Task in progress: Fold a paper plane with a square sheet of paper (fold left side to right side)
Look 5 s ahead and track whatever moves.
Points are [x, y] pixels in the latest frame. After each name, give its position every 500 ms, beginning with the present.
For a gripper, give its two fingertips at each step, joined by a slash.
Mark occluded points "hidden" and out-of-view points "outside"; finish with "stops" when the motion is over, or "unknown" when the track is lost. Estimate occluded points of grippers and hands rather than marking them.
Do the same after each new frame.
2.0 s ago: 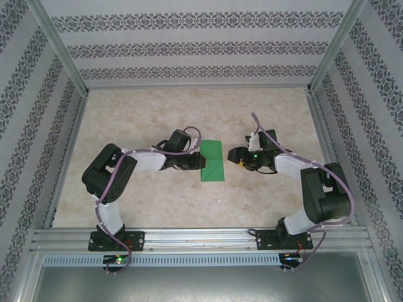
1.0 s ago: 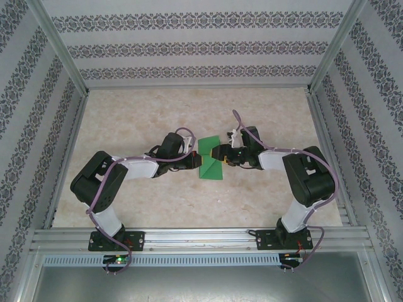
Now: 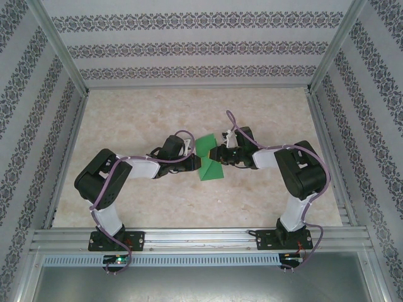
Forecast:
green paper sheet: [209, 157] [210, 156] [208, 138] [207, 119] [205, 109] [202, 111] [200, 114] [196, 128] [190, 149] [185, 164] [189, 171]
robot's left gripper: [199, 163]/[201, 163] [191, 155]/[198, 155] [168, 137]/[184, 142] [185, 131]/[193, 138] [194, 129]/[197, 132] [196, 127]/[196, 127] [194, 130]/[194, 130] [194, 140]/[194, 140] [182, 157]/[182, 157] [182, 175]/[183, 175] [196, 177]/[199, 178]
robot's right gripper: [208, 156]/[210, 157] [209, 154]/[209, 154] [217, 124]/[217, 124] [212, 114]/[212, 114] [210, 115]/[210, 115] [208, 117]/[208, 117] [218, 120]/[220, 118] [240, 131]/[258, 132] [253, 139]/[275, 143] [250, 141]/[271, 146] [248, 142]/[268, 147]

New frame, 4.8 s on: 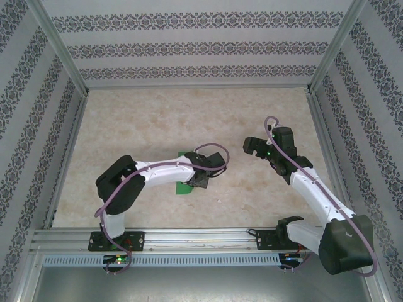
green paper sheet: [185, 172] [194, 169] stops
robot's left gripper: [192, 179]/[194, 179] [200, 174]/[208, 175] [193, 152]/[201, 152] [173, 153]/[181, 152] [171, 153]/[179, 151] [171, 157]/[179, 156] [181, 169]/[186, 168] [183, 172]/[187, 171] [184, 174]/[188, 173] [186, 173]/[190, 171] [185, 176]/[188, 174]
robot's right gripper: [248, 142]/[268, 147] [246, 144]/[265, 149] [232, 150]/[242, 153] [210, 165]/[214, 167] [205, 169]/[205, 169] [206, 172]/[207, 172] stops

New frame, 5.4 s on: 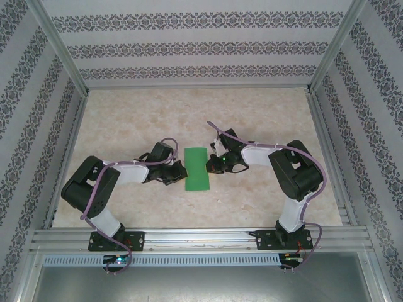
robot's left gripper: [187, 176]/[187, 176] [188, 174]/[188, 174] [189, 174]/[189, 174] [189, 174]/[189, 174] [189, 174]/[189, 174] [183, 174]/[187, 171] [179, 160]/[182, 158] [190, 159]/[191, 158] [189, 163]/[190, 162] stops
robot's right gripper: [207, 171]/[207, 171] [209, 165]/[216, 163] [199, 194]/[208, 183] [193, 194]/[199, 182] [191, 189]/[194, 183] [194, 185]/[194, 185] [197, 183]/[197, 183] [195, 185]/[195, 185] [197, 185]/[197, 184] [200, 180]/[200, 179] [203, 178]/[203, 178]

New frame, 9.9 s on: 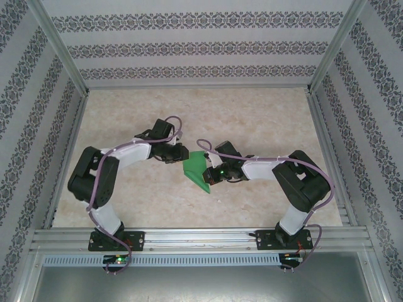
robot's left gripper: [185, 159]/[188, 158] [193, 174]/[194, 174] [194, 176]/[196, 176] stops
robot's right gripper: [204, 179]/[204, 179] [204, 179]/[204, 179] [204, 179]/[204, 179] [204, 179]/[204, 179] [203, 179]/[204, 179] [204, 173]/[209, 172] [203, 183]/[204, 183] [203, 188]/[203, 188] [203, 190]/[203, 191] stops

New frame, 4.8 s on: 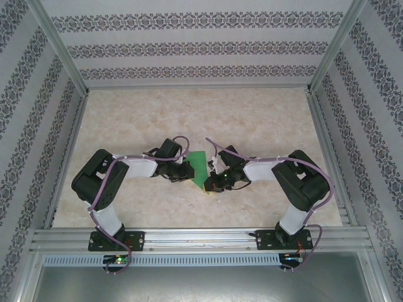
robot's left gripper: [193, 177]/[194, 177] [193, 177]/[194, 177] [193, 177]/[194, 177] [193, 177]/[194, 177] [191, 175]/[192, 175] [195, 179]/[196, 179] [196, 180]/[196, 180] [195, 179]/[196, 179] [181, 171]/[181, 171] [178, 167]/[178, 167] [196, 176]/[196, 176]

